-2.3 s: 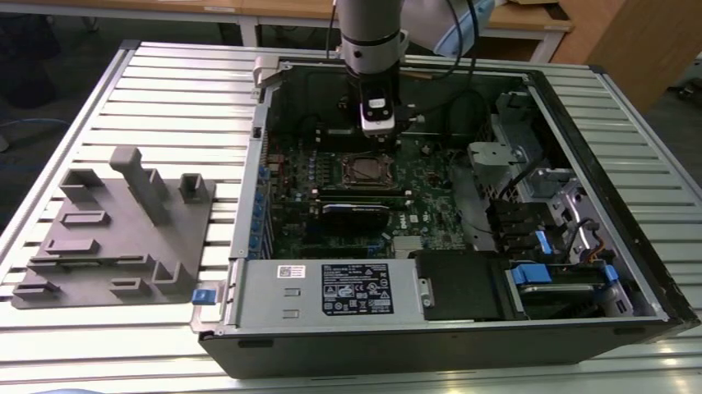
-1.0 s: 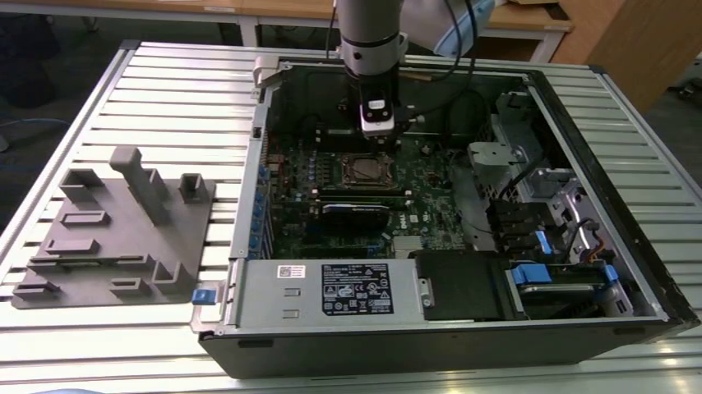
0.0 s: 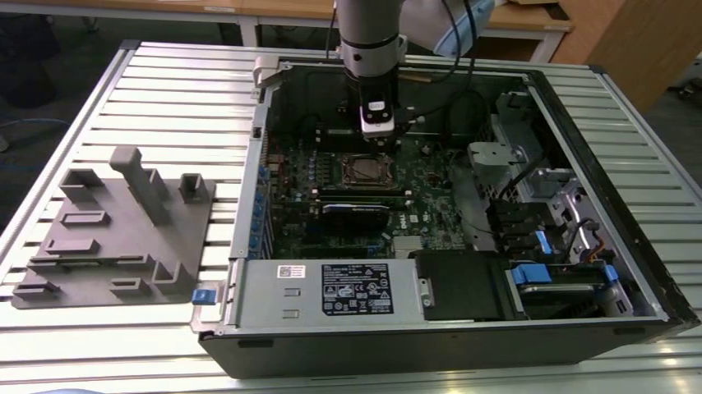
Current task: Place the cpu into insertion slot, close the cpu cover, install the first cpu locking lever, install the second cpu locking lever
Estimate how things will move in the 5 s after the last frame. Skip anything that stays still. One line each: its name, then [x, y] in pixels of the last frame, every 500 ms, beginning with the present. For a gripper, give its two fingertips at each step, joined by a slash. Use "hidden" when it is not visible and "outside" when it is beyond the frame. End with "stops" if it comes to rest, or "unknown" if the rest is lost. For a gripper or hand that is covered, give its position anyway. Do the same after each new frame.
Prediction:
gripper: [378, 158]/[378, 158] [378, 157]/[378, 157] [378, 156]/[378, 156] [378, 155]/[378, 155] [377, 154]/[376, 154] [377, 153]/[376, 153] [377, 154]/[377, 154] [377, 151]/[377, 151] [378, 144]/[378, 144] [379, 138]/[379, 138] [380, 134]/[379, 134]

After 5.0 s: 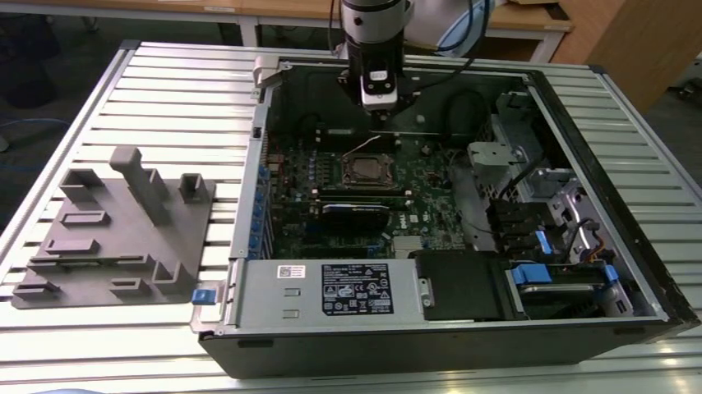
gripper: [380, 134]/[379, 134] [380, 131]/[380, 131] [380, 131]/[379, 131] [378, 133]/[378, 133] [378, 135]/[377, 135] [376, 138]/[375, 138] [374, 141]/[374, 141] [373, 145]/[373, 145] stops

